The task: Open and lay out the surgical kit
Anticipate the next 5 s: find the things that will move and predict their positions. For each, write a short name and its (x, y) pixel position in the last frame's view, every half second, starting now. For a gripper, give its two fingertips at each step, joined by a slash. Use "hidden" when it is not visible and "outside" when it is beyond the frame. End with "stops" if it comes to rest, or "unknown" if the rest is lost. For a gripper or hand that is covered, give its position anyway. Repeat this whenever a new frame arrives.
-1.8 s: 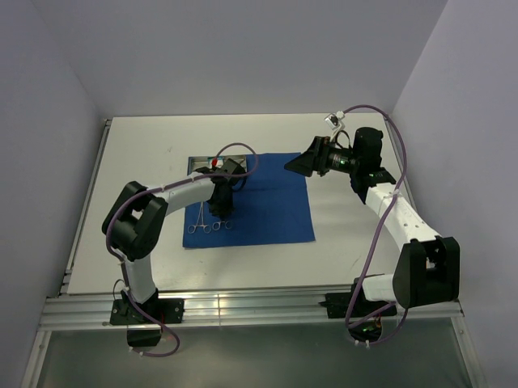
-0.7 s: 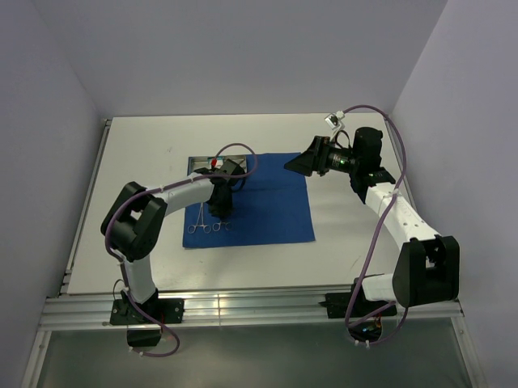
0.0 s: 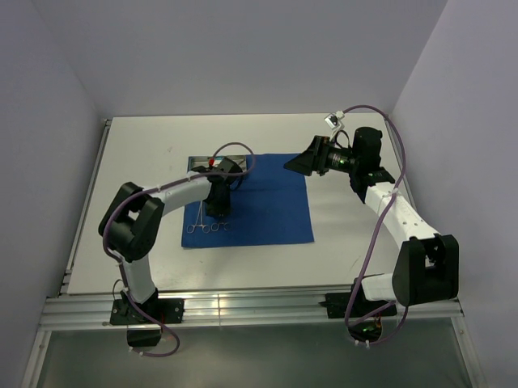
steel ring-handled scissors: hidden (209, 171) (209, 171) (209, 171) (209, 171) (209, 169) (209, 162) (218, 155) (251, 139) (264, 147) (266, 155)
left gripper: (212, 217)/(225, 217) (215, 166)/(228, 165) (199, 151)/(209, 151) (198, 173)/(206, 174) (199, 173)/(205, 175) (200, 170)/(204, 171) (199, 161)/(203, 163) (207, 157)/(211, 159) (239, 148)/(241, 151) (253, 155)/(255, 157) (258, 162)/(260, 164)
right gripper: (283, 167)/(285, 169) (283, 168)/(285, 171) (283, 169)/(285, 171) (282, 169)/(284, 171) (282, 169)/(284, 171) (282, 169)/(284, 171) (283, 169)/(284, 171) (282, 162)/(284, 165) (278, 145)/(279, 147) (273, 142)/(275, 146) (271, 142)/(274, 146)

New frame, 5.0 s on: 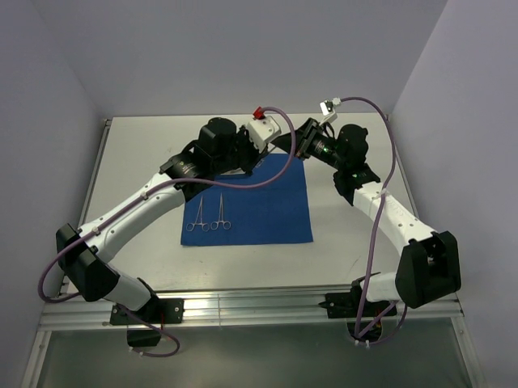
steel ring-handled scissors: (266, 156) (268, 166) (267, 180) (261, 200) (259, 201) (258, 199) (257, 197) (250, 202) (244, 207) (244, 210) (242, 213)
left gripper: (258, 162)/(261, 165) (248, 152)/(253, 160) (247, 159)/(251, 170) (259, 188)/(259, 200) (261, 191)/(261, 200) (261, 193)/(261, 199) (261, 194)/(261, 197) (250, 204)/(252, 206) (242, 211)/(246, 211) (242, 213)/(246, 213) (241, 217)/(245, 217)
right gripper: (271, 141)/(274, 145) (272, 149)/(274, 153) (270, 161)/(272, 164) (264, 177)/(265, 181) (263, 176)/(263, 181) (266, 167)/(264, 176) (268, 159)/(265, 171) (285, 152)/(287, 155) (289, 154)/(290, 157) stops

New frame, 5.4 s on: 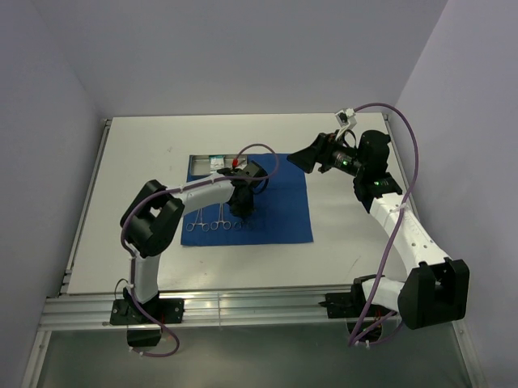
steel tweezers: hidden hidden hidden hidden hidden (227, 171) (227, 171) (227, 171) (227, 170) (226, 165) (225, 152)
left gripper: (241, 218)/(245, 218) (241, 218)/(245, 218) (240, 218)/(246, 218) (238, 218)/(247, 218) (234, 197)/(246, 197) (221, 157)/(234, 156) (208, 157)/(220, 158) (209, 166)/(220, 167) (212, 169)/(221, 171) (213, 164)/(217, 166) (209, 151)/(213, 153)
right gripper: (287, 157)/(288, 159) (287, 157)/(288, 159) (286, 157)/(287, 159) (286, 157)/(287, 159) (286, 157)/(287, 159) (286, 158)/(288, 161) (287, 161)/(289, 163) (287, 162)/(289, 164) (287, 162)/(288, 165) (288, 164)/(289, 166) (294, 169)/(295, 174)

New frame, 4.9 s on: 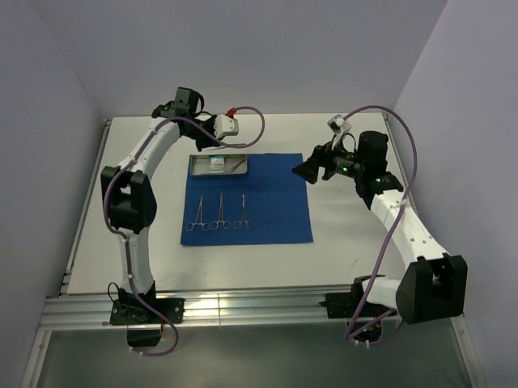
steel tweezers: (222, 148) (246, 174) (265, 190) (272, 191) (274, 192) (274, 192) (274, 198) (283, 200) (295, 200) hidden hidden
left gripper: (206, 148)/(210, 150) (227, 172)/(231, 174) (246, 184)/(248, 187) (252, 185)/(255, 188) (256, 186)/(257, 188) (256, 186)/(257, 188) (248, 163)/(250, 170) (218, 131)/(230, 146) (199, 118)/(219, 141) stops
right gripper: (292, 169)/(294, 172) (308, 172)/(304, 185) (295, 191)/(293, 199) (289, 192)/(287, 199) (287, 194)/(287, 198) (287, 195)/(287, 197) (288, 203)/(289, 205) (293, 209)/(295, 211) (296, 212)/(299, 214) (295, 216)/(298, 218) (293, 219)/(296, 220)

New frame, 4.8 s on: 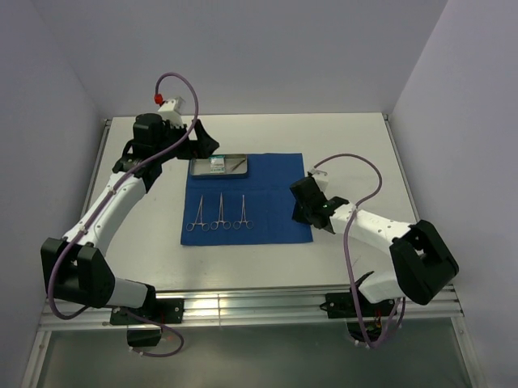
left gripper: (199, 120)/(219, 145) (195, 116)/(217, 142) (192, 113)/(214, 139) (191, 112)/(213, 139) (191, 114)/(213, 142) stops
right gripper: (293, 217)/(296, 219) (293, 221)/(297, 222) (292, 225)/(297, 226) (291, 220)/(298, 221) (291, 218)/(297, 218) (292, 220)/(297, 220) (292, 219)/(297, 219) (293, 218)/(297, 218) (285, 218)/(289, 218) (274, 218)/(278, 218) (268, 217)/(272, 218)

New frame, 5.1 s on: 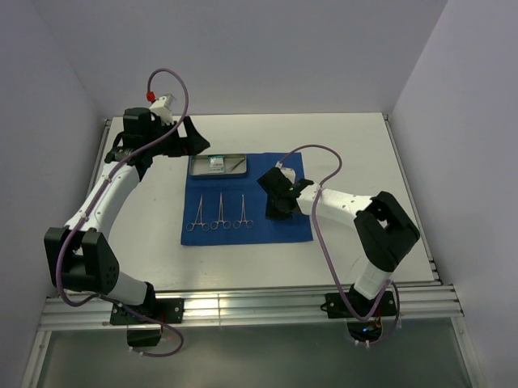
left gripper: (189, 116)/(210, 145) (191, 119)/(212, 149) (191, 120)/(213, 150) (192, 120)/(214, 150) (192, 120)/(214, 150) (192, 120)/(214, 150) (193, 114)/(213, 143) (198, 116)/(214, 134) (208, 146)/(220, 146) (219, 161)/(230, 163) (219, 162)/(229, 164)
right gripper: (268, 217)/(272, 218) (291, 219)/(295, 220) (296, 220)/(300, 221) (296, 220)/(300, 221) (296, 220)/(300, 221) (295, 221)/(300, 221) (290, 215)/(300, 215) (284, 192)/(299, 192) (287, 174)/(305, 175) stops

